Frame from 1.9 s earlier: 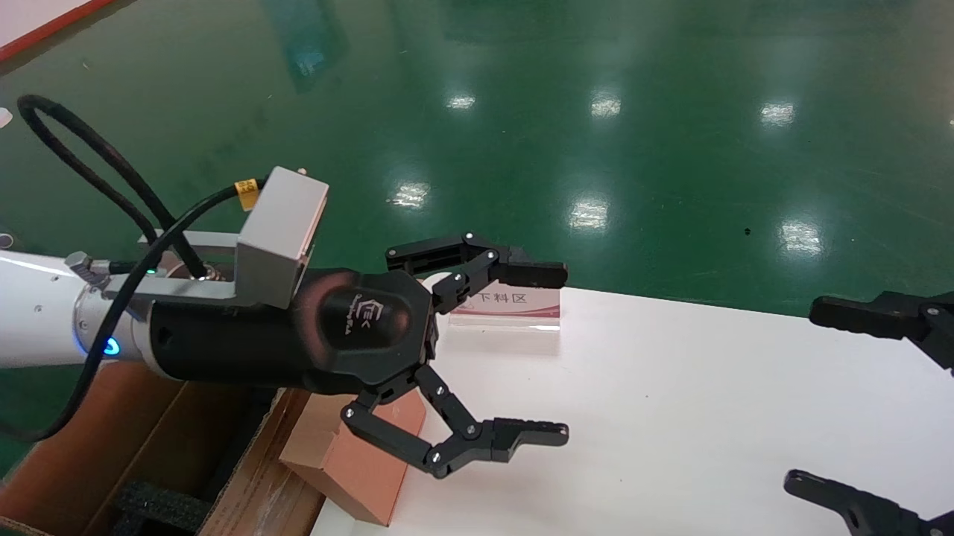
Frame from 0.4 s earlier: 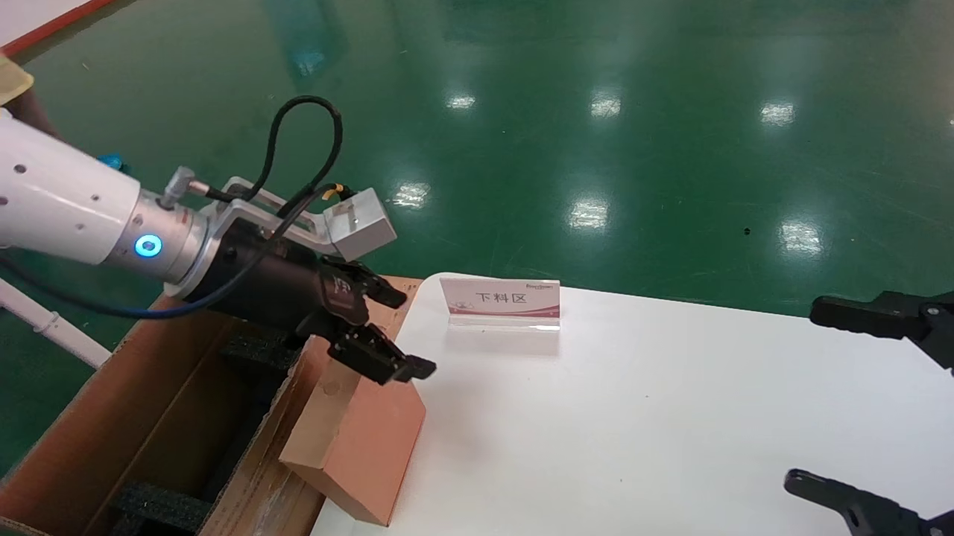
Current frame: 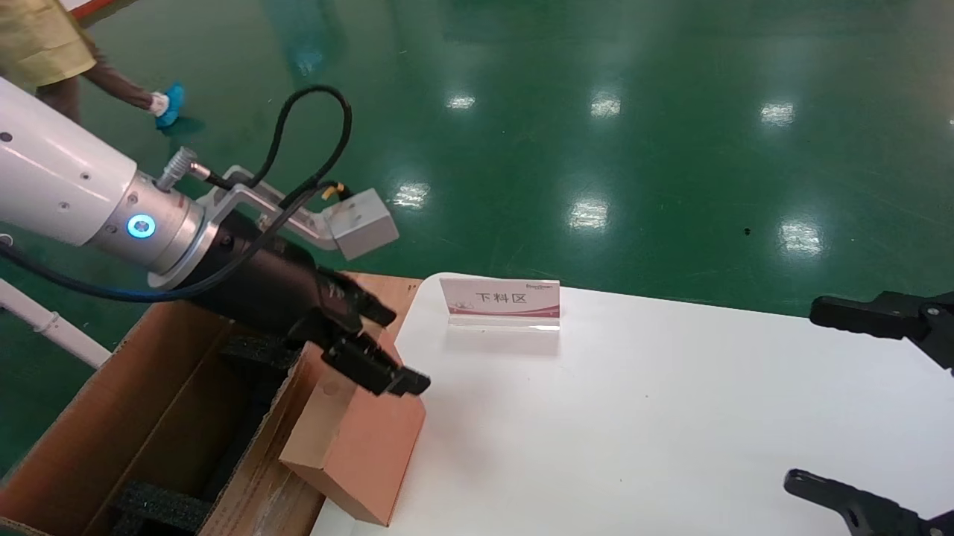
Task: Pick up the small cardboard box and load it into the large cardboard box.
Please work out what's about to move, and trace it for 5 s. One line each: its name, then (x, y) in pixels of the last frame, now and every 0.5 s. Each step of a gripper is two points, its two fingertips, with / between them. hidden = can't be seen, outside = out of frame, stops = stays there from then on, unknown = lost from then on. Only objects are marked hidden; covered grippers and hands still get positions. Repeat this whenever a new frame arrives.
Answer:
small cardboard box: (355, 423) (355, 423) (355, 423) (355, 423) (355, 423) (351, 423) (347, 424) (343, 427) (336, 300) (239, 163) (158, 284)
robot's left gripper: (429, 373)/(407, 313) (385, 399)/(361, 342) (360, 415)/(331, 361) (377, 394)/(346, 345) (381, 402)/(350, 354) (381, 406)/(350, 359) (381, 403)/(354, 361) (379, 391)/(363, 366) (368, 226)/(357, 213) (242, 128)/(228, 113) (164, 264)/(151, 252)
robot's right gripper: outside outside outside outside outside outside outside outside/(950, 431) (926, 500)/(931, 461) (926, 485)/(927, 475) (926, 485)/(927, 475)

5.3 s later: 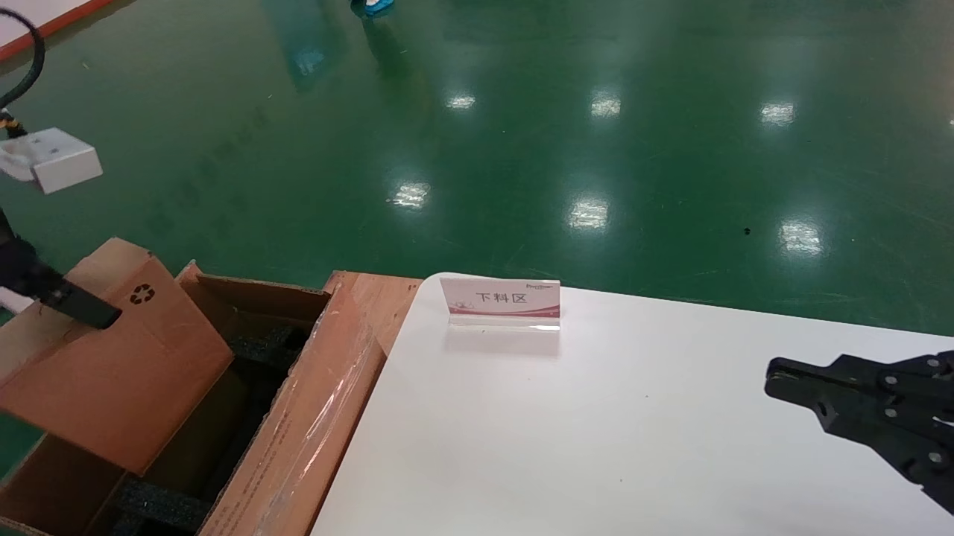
small cardboard box: (109, 357) (91, 377) (81, 397) (85, 394) (95, 386) (104, 386) (107, 389) (112, 390) (119, 396) (125, 402) (131, 405)
robot's left gripper: (142, 300)/(129, 289) (123, 324)/(109, 315) (119, 347)/(105, 339) (122, 353)/(109, 346) (129, 338)/(117, 331) (133, 345)/(123, 340) (133, 345)/(123, 339) (146, 339)/(136, 333) (146, 358)/(136, 352) (148, 364)/(139, 359) (150, 365)/(135, 357)
robot's right gripper: (926, 486)/(927, 474) (927, 507)/(933, 457) outside outside outside stops

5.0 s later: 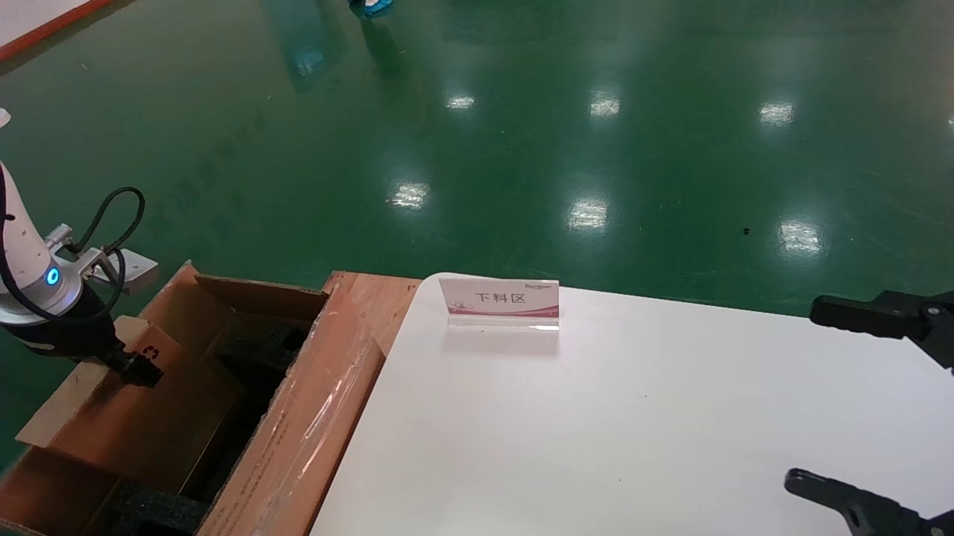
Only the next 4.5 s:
small cardboard box: (131, 405) (168, 425) (206, 445) (243, 465) stops
robot's left gripper: (150, 365)/(135, 357) (159, 368)/(127, 350) (245, 303)/(205, 274) (329, 241)/(288, 201) (412, 278)/(381, 230) (498, 339)/(477, 276) (563, 394)/(551, 304) (566, 429)/(565, 295) (553, 433)/(554, 287) (552, 432)/(554, 286)

